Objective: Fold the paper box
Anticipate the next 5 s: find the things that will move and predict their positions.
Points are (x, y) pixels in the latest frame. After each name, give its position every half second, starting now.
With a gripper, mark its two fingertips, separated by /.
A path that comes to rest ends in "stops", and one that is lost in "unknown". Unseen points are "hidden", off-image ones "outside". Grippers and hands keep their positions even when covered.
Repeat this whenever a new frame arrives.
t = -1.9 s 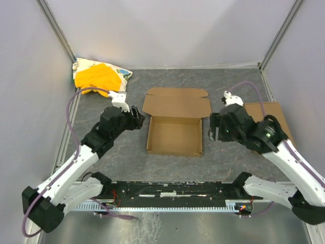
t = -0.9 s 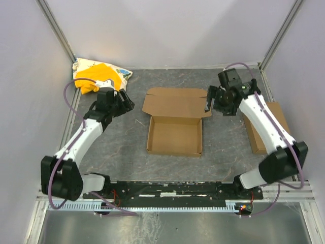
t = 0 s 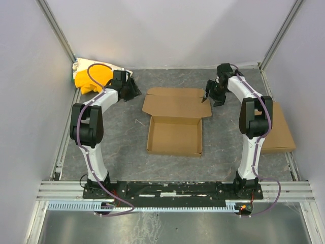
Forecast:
brown cardboard box: (176, 121) (175, 122) (171, 123) (174, 123) (177, 123) (178, 125) (177, 127) stops
robot's left gripper: (133, 98)/(142, 94) (140, 100)/(147, 97) (145, 100)/(152, 98) (133, 101)/(142, 98) (140, 104)/(148, 102) (147, 105)/(154, 103) (151, 103)/(160, 102) (141, 108)/(150, 106) (147, 107)/(155, 105) (141, 109)/(150, 107) (147, 109)/(155, 107)
robot's right gripper: (202, 101)/(213, 106) (200, 106)/(207, 108) (199, 107)/(204, 108) (205, 104)/(206, 105) (207, 106)/(208, 106) (206, 107)/(207, 107) (204, 108)/(205, 108) stops

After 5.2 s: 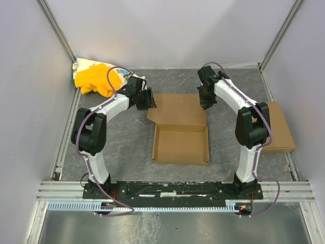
robot's left gripper: (149, 109)/(157, 107) (160, 105)/(168, 104) (161, 109)/(169, 108) (162, 109)/(170, 109) (164, 110)/(172, 109) (164, 109)/(172, 108) (151, 103)/(160, 102) (149, 102)/(158, 101) (148, 97)/(157, 96) (147, 80)/(159, 80) (157, 81)/(166, 88)
robot's right gripper: (204, 109)/(204, 109) (203, 109)/(204, 109) (202, 109)/(203, 109) (194, 112)/(202, 111) (193, 114)/(200, 114) (194, 114)/(202, 113) (200, 105)/(209, 105) (205, 105)/(208, 105) (206, 104)/(206, 104) (209, 103)/(209, 103) (210, 109)/(210, 109)

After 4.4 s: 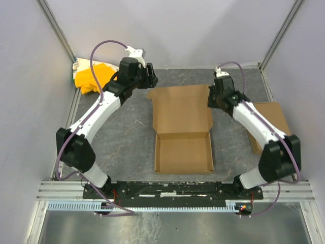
brown cardboard box: (183, 129) (184, 131) (185, 133) (187, 130) (189, 123) (184, 124) (183, 127) (183, 125) (183, 124) (182, 124) (180, 122)
robot's left gripper: (147, 80)/(158, 80) (156, 81)/(166, 88) (159, 86)/(167, 96) (162, 93)/(169, 102) (166, 97)/(166, 97) (167, 95)/(167, 95) (168, 105)/(168, 106) (166, 99)/(167, 99) (164, 96)/(164, 96) (168, 100)/(168, 100) (165, 100)/(165, 100)
robot's right gripper: (209, 102)/(209, 102) (210, 109)/(210, 109) (214, 110)/(214, 110) (213, 114)/(213, 114) (210, 117)/(219, 115) (221, 120)/(231, 122) (207, 135)/(216, 136) (204, 135)/(213, 136) (208, 138)/(209, 138) (205, 139)/(209, 139) (203, 134)/(205, 134)

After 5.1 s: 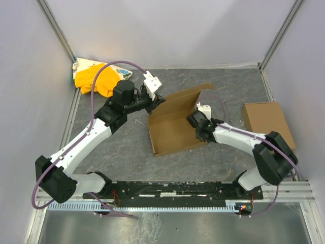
brown cardboard box: (179, 121) (182, 120) (180, 131) (183, 132) (185, 133) (186, 134) (185, 134) (184, 130) stops
robot's left gripper: (165, 99)/(165, 100) (166, 98)/(166, 98) (167, 107)/(167, 107) (169, 105)/(169, 105) (171, 109)/(171, 110) (173, 111)/(173, 113) (167, 105)/(170, 113) (160, 98)/(165, 106) (128, 108)/(135, 110) (140, 121)/(147, 121) (149, 122)/(155, 123)
robot's right gripper: (201, 135)/(203, 135) (211, 133)/(215, 134) (225, 119)/(225, 119) (210, 122)/(210, 122) (207, 123)/(207, 123) (208, 129)/(208, 129) (207, 134)/(210, 135) (208, 134)/(208, 134) stops

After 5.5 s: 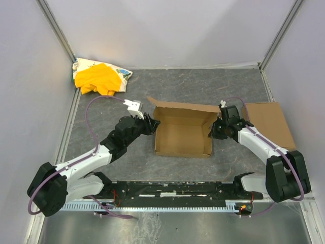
brown cardboard box: (184, 129) (184, 128) (184, 127) (182, 126) (181, 126) (181, 127) (181, 130) (180, 133) (180, 136) stops
robot's left gripper: (154, 120)/(160, 121) (153, 118)/(160, 120) (158, 116)/(159, 116) (154, 124)/(159, 125) (142, 127)/(148, 128) (141, 101)/(149, 104) (163, 85)/(172, 88) (165, 98)/(172, 102) (160, 119)/(166, 122) (144, 129)/(151, 131) (147, 131)/(155, 133)
robot's right gripper: (209, 136)/(209, 136) (209, 136)/(209, 136) (208, 135)/(208, 135) (207, 134)/(207, 134) (207, 132)/(207, 132) (203, 131)/(211, 134) (208, 136)/(219, 138) (216, 141)/(228, 145) (229, 136)/(242, 143) (205, 135)/(215, 138) (201, 139)/(210, 141)

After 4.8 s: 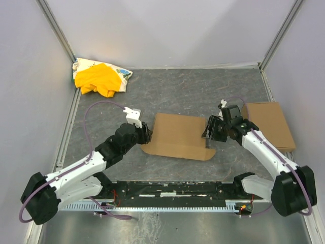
brown cardboard box: (179, 137) (178, 136) (178, 132) (179, 117) (177, 114) stops
robot's left gripper: (144, 129)/(152, 131) (152, 135)/(159, 137) (152, 130)/(160, 131) (152, 114)/(160, 115) (150, 105)/(159, 106) (128, 128)/(142, 126) (137, 122)/(152, 121) (145, 123)/(160, 123) (148, 125)/(163, 127) (151, 129)/(165, 131) (144, 125)/(160, 126)
robot's right gripper: (202, 136)/(211, 138) (199, 140)/(208, 141) (196, 132)/(205, 133) (193, 113)/(202, 114) (195, 107)/(205, 107) (195, 124)/(210, 126) (195, 124)/(210, 126) (195, 125)/(210, 126) (193, 127)/(208, 127) (189, 129)/(203, 129) (192, 128)/(207, 127)

